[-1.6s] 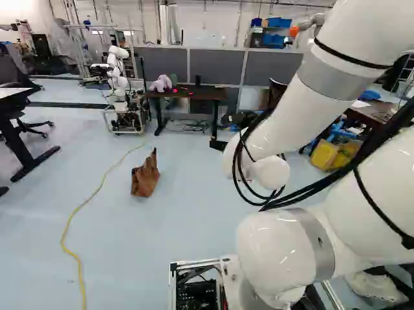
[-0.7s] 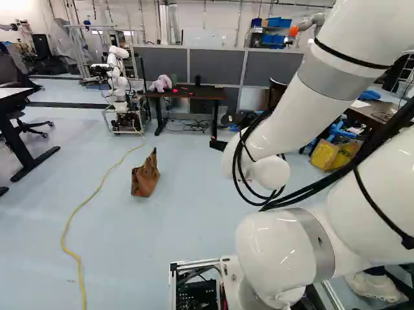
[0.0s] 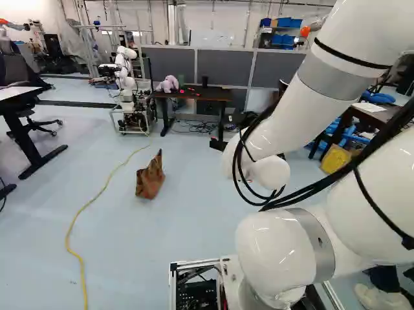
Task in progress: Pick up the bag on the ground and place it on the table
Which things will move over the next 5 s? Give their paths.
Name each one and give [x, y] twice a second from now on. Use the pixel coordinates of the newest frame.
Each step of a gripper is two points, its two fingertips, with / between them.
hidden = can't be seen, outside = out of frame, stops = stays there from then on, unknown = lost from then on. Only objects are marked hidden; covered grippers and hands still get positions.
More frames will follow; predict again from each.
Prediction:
brown paper bag: [150, 178] [162, 181] [174, 184] [184, 189] [191, 196] [195, 205] [200, 213] stops
robot's right gripper: [214, 139]/[242, 138] [214, 139]/[242, 138] [214, 139]/[242, 138] [214, 139]/[242, 138] [214, 139]/[242, 138] [214, 139]/[242, 138] [213, 139]/[242, 138] [210, 138]/[237, 137] [206, 144]/[231, 142] [204, 150]/[228, 149] [202, 156]/[226, 156]

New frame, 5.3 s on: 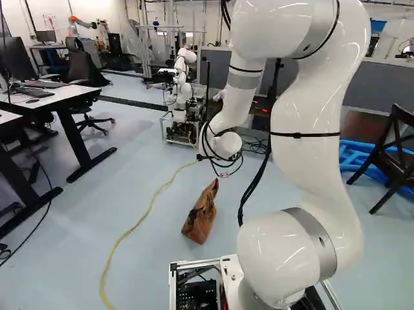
robot's right gripper: [202, 160]/[225, 160] [201, 166]/[223, 166] [199, 171]/[221, 172] [199, 178]/[220, 179] [199, 183]/[220, 189] [200, 185]/[218, 195] [200, 189]/[218, 200] [199, 193]/[217, 203] [198, 196]/[215, 206] [197, 198]/[213, 208] [196, 201]/[213, 211]

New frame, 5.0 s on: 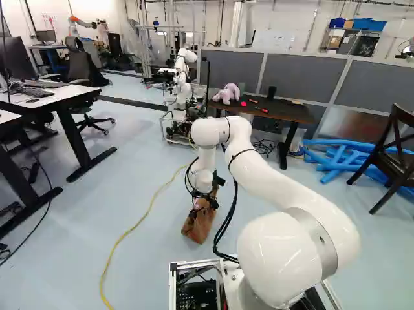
robot's right gripper: [196, 201]/[213, 211] [201, 205]/[208, 209] [204, 207]/[205, 207] [204, 204]/[205, 204] [204, 201]/[205, 201] [204, 201]/[205, 201] [205, 202]/[205, 202] [207, 202]/[207, 203] [209, 201]/[209, 202] [210, 199]/[211, 199] [211, 196]/[212, 196]

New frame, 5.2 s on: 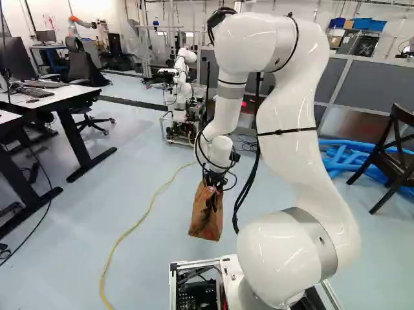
brown paper bag: [208, 212] [210, 207] [211, 203] [213, 199] [214, 195] [214, 191] [215, 184] [215, 178] [216, 175] [221, 172] [226, 167]
robot's right gripper: [212, 194]/[213, 195] [214, 190]/[215, 190] [217, 186]/[218, 186] [219, 182]/[219, 183] [220, 179]/[221, 179] [221, 174]/[222, 175] [221, 167]/[222, 168] [220, 161]/[221, 162] [222, 158]/[222, 158] [227, 154]/[228, 154] [230, 149]/[231, 149]

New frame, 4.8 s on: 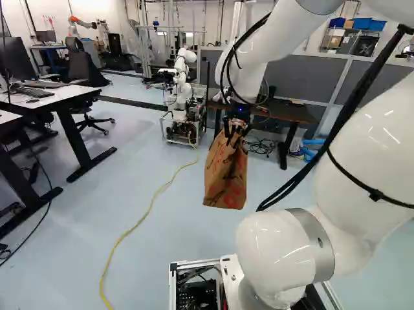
brown paper bag: [226, 169] [226, 164] [226, 159] [226, 156] stops
robot's right gripper: [230, 151]/[231, 151] [229, 145]/[230, 146] [230, 138]/[231, 139] [231, 132]/[232, 133] stops

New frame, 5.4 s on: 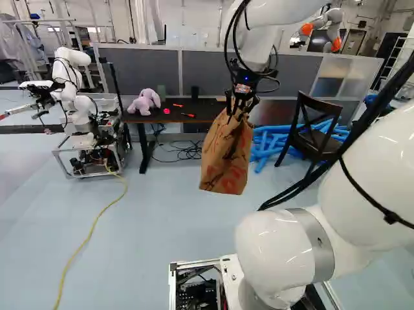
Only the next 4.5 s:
brown paper bag: [226, 152] [226, 152] [226, 153] [225, 153] [226, 152] [227, 152] [226, 152] [227, 150] [227, 146] [227, 142]
robot's right gripper: [231, 132]/[232, 132] [231, 132]/[232, 132] [231, 132]/[232, 132] [231, 132]/[232, 132] [231, 132]/[232, 132] [231, 132]/[232, 132] [231, 132]/[232, 132] [231, 130]/[232, 131] [232, 127]/[233, 127] [233, 122]/[233, 123]

